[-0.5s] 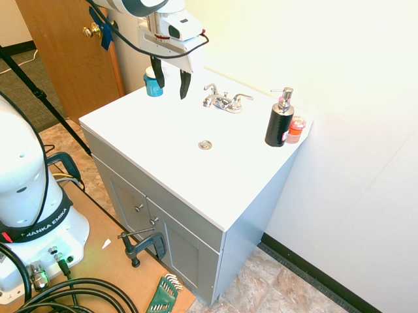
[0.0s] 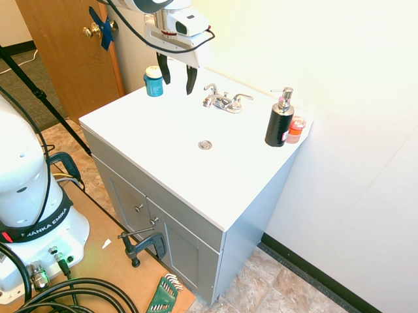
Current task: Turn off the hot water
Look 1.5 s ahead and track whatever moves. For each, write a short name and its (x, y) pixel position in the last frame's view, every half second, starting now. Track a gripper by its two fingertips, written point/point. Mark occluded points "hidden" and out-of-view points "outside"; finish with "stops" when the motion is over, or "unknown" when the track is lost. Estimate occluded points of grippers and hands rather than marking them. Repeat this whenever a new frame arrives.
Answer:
gripper: (190, 90)/(170, 80) (217, 85)/(199, 80) (223, 86)/(206, 83) (220, 87)/(204, 82)

